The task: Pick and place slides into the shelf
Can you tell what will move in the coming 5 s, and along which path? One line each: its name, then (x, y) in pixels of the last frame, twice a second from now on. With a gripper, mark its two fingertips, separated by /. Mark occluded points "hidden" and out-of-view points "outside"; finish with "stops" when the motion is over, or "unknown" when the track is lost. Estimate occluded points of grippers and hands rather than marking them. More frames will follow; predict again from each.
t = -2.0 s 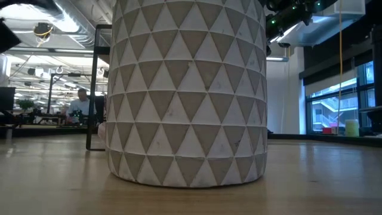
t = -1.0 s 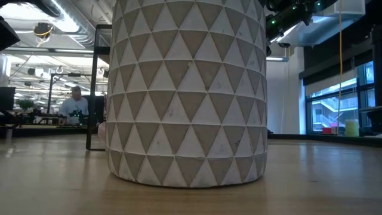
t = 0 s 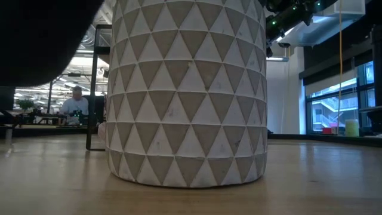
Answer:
robot's left gripper: (25, 3)/(25, 3) outside (125, 3)/(125, 3) (161, 14)/(161, 14) (175, 13)/(175, 13) (183, 18)/(183, 18) (184, 16)/(184, 16) (186, 13)/(186, 13) (186, 13)/(186, 13) (184, 14)/(185, 15) (173, 9)/(174, 9)
robot's right gripper: (233, 52)/(238, 57) (235, 54)/(239, 59) (232, 50)/(237, 58) (216, 15)/(219, 28) (209, 7)/(213, 21) (194, 15)/(198, 29) (193, 10)/(197, 24) (191, 15)/(194, 29) (192, 17)/(194, 27) (191, 21)/(193, 25) (195, 23)/(196, 26)

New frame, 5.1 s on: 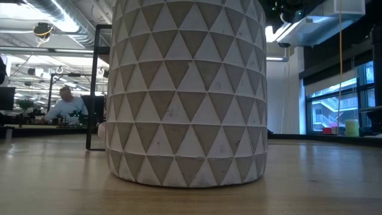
robot's left gripper: (170, 8)/(171, 8) (158, 4)/(158, 3) (156, 2)/(156, 0) (156, 2)/(156, 0) (156, 2)/(156, 0) (156, 2)/(156, 0) (156, 2)/(156, 0) (156, 2)/(156, 0) (155, 2)/(156, 1) (153, 3)/(154, 2) (152, 5)/(152, 3)
robot's right gripper: (196, 19)/(196, 23) (219, 8)/(218, 13) (211, 31)/(210, 35) (205, 43)/(204, 50) (206, 51)/(205, 59) (206, 51)/(205, 62) (207, 50)/(205, 69) (205, 50)/(205, 67) (206, 60)/(207, 77) (207, 66)/(210, 79) (228, 58)/(236, 65)

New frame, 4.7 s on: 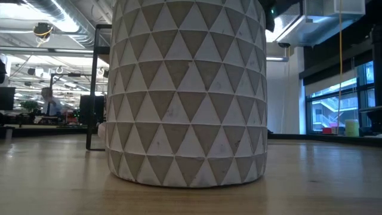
robot's left gripper: (153, 3)/(154, 2) (151, 7)/(151, 5) (130, 2)/(131, 1) (116, 19)/(116, 17) (116, 19)/(116, 18) (116, 19)/(116, 17) (116, 19)/(116, 17) (116, 19)/(116, 18) (116, 19)/(116, 18) (115, 20)/(115, 18) (113, 22)/(114, 21)
robot's right gripper: (210, 62)/(214, 73) (236, 46)/(244, 54) (236, 47)/(245, 60) (233, 54)/(243, 69) (226, 61)/(237, 76) (223, 67)/(232, 80) (222, 65)/(224, 69) (220, 45)/(222, 48) (218, 51)/(219, 54) (207, 67)/(209, 70) (212, 76)/(213, 78)

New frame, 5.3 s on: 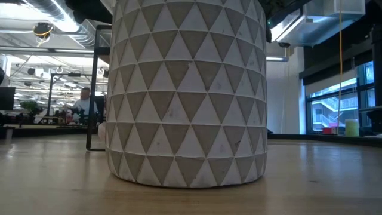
robot's left gripper: (113, 23)/(113, 21) (112, 24)/(112, 22) (112, 24)/(112, 22) (112, 24)/(112, 22) (112, 24)/(112, 23) (110, 25)/(110, 23) (93, 23)/(93, 21) (94, 44)/(95, 43) (101, 61)/(102, 59) (100, 68)/(101, 67) (89, 73)/(91, 73)
robot's right gripper: (212, 78)/(214, 80) (209, 77)/(212, 80) (209, 77)/(211, 80) (208, 76)/(213, 82) (208, 74)/(217, 83) (231, 59)/(238, 65) (247, 37)/(250, 45) (270, 36)/(270, 45) (284, 50)/(282, 60) (285, 65)/(285, 72) (288, 73)/(291, 78)

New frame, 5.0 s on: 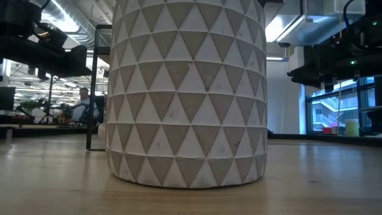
robot's left gripper: (89, 73)/(91, 73) (85, 75)/(87, 75) (77, 57)/(79, 56) (85, 76)/(87, 76) stops

